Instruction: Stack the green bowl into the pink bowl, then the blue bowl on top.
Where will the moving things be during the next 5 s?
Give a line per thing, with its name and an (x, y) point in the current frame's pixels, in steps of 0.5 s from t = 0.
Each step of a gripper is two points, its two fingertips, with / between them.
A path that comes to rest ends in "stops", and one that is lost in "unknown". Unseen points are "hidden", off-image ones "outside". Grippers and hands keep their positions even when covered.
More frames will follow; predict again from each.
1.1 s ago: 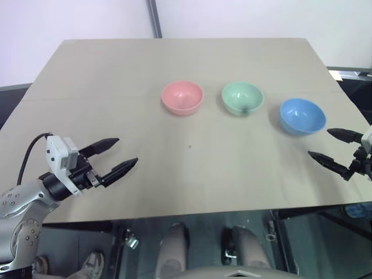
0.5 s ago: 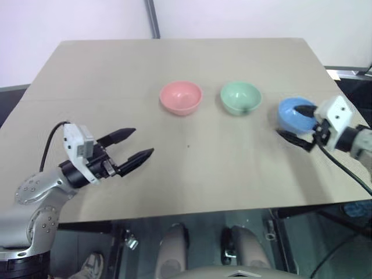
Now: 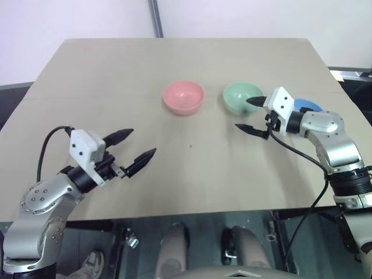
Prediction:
pink bowl: (183, 98) (184, 106) (186, 116) (188, 126) (191, 139) (188, 141) stops
green bowl: (242, 98) (242, 98) (242, 98) (242, 98) (242, 98) (242, 98) (242, 98) (227, 109) (207, 125) (188, 132) (187, 134)
blue bowl: (302, 117) (302, 117) (302, 117) (302, 117) (302, 117) (302, 117) (302, 117) (302, 117) (302, 117) (302, 117) (261, 123)
left gripper: (134, 130)/(156, 148) (143, 132)/(161, 147) (160, 138)/(172, 148) (178, 143)/(183, 149) (186, 139)/(178, 170) (187, 108)/(199, 140) (171, 119)/(190, 141) (156, 128)/(172, 151) (140, 139)/(153, 165) (133, 152)/(139, 183) (128, 151)/(137, 180)
right gripper: (246, 101)/(235, 124) (255, 108)/(242, 133) (269, 114)/(253, 138) (284, 119)/(264, 144) (274, 115)/(257, 139) (274, 98)/(257, 117) (239, 103)/(230, 117) (240, 102)/(233, 116) (239, 98)/(231, 118) (262, 97)/(250, 119) (235, 109)/(227, 131)

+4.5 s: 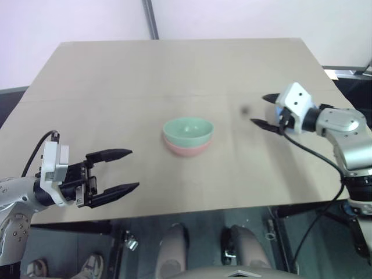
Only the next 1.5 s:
blue bowl: (302, 117) (261, 123) (219, 130) (188, 136)
left gripper: (133, 152)/(139, 183) (128, 151)/(137, 180) (124, 150)/(135, 176) (119, 148)/(133, 171)
right gripper: (262, 97)/(250, 119) (235, 109)/(227, 131) (208, 120)/(203, 142) (188, 115)/(184, 146)

